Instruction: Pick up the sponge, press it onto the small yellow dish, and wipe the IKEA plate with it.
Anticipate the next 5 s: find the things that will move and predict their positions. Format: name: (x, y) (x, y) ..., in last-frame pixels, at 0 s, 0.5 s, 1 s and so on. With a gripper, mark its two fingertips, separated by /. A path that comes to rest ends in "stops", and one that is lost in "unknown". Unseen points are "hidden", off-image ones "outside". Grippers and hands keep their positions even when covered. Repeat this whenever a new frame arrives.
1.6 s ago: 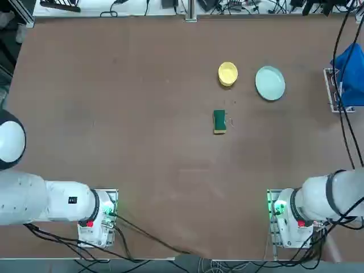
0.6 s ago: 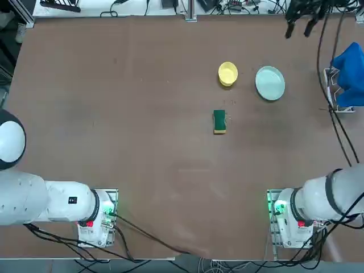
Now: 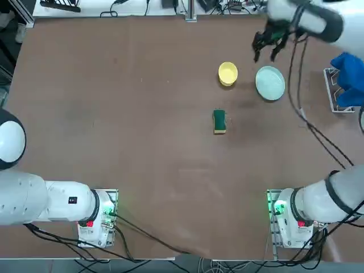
green and yellow sponge: (220, 122) (220, 122) (220, 122) (220, 122) (220, 122) (220, 122) (220, 121) (224, 109) (234, 85) (243, 65) (243, 60)
right gripper: (255, 61)/(272, 60) (230, 90)/(245, 89) (214, 111)/(228, 111) (213, 117)/(227, 117) (213, 121)/(227, 121) (216, 122)/(225, 122) (217, 121)/(222, 121) (221, 109)/(227, 109) (231, 84)/(237, 84) (240, 64)/(245, 64) (240, 58)/(245, 58)

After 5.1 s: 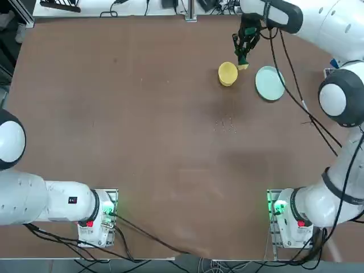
green and yellow sponge: (243, 59) (243, 60) (243, 62) (241, 67) (235, 70) (231, 73) stops
right gripper: (240, 56)/(245, 56) (240, 58)/(246, 58) (240, 60)/(245, 60) (238, 65)/(243, 65) (232, 68)/(238, 68) (228, 71)/(233, 72) stops

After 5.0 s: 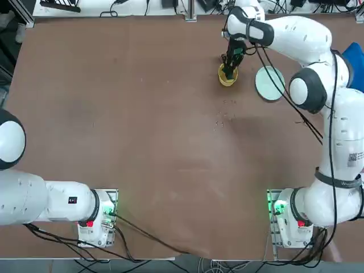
green and yellow sponge: (229, 75) (241, 64) (254, 54) (267, 68) (268, 77) (270, 84) (276, 85) (279, 84) (278, 79) (268, 76) (263, 78)
right gripper: (226, 73)/(231, 73) (239, 62)/(244, 63) (251, 52)/(256, 52) (264, 66)/(269, 67) (265, 75)/(270, 77) (268, 82)/(272, 84) (274, 82)/(279, 84) (278, 82)/(282, 84) (276, 77)/(280, 78) (266, 75)/(270, 76) (261, 76)/(265, 78)

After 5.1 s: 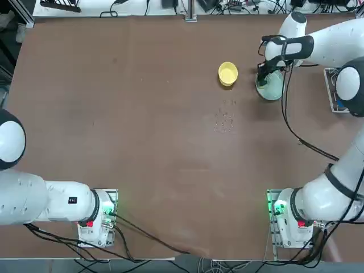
green and yellow sponge: (262, 78) (262, 85) (269, 89) (274, 88) (273, 82) (266, 78) (261, 80) (260, 84) (266, 89) (273, 89) (276, 86)
right gripper: (259, 77)/(264, 78) (260, 84)/(264, 86) (267, 87)/(271, 89) (272, 85)/(276, 88) (271, 79)/(275, 82) (264, 76)/(268, 79) (259, 78)/(263, 81) (258, 82)/(262, 85) (265, 86)/(269, 89) (272, 87)/(276, 89) (274, 83)/(278, 86)

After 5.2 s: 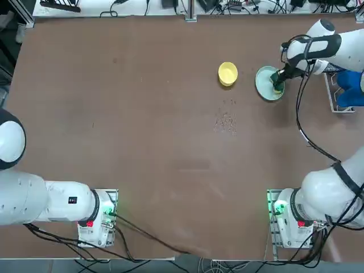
green and yellow sponge: (277, 84) (271, 77) (264, 74) (268, 66) (268, 67) (254, 83) (241, 96) (229, 108) (224, 118) stops
right gripper: (275, 81)/(279, 84) (269, 75)/(273, 78) (262, 71)/(266, 74) (266, 63)/(270, 66) (266, 64)/(270, 67) (252, 80)/(256, 83) (238, 93)/(243, 95) (226, 106)/(231, 108) (221, 118)/(227, 119) (222, 110)/(230, 112) (224, 98)/(235, 100)

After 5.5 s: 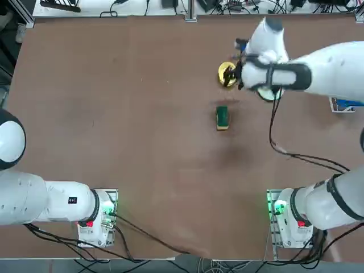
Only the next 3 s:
right gripper: (225, 86)/(239, 89) (250, 56)/(266, 58) (274, 26)/(292, 27) (301, 12)/(321, 13) (308, 10)/(328, 11) stops

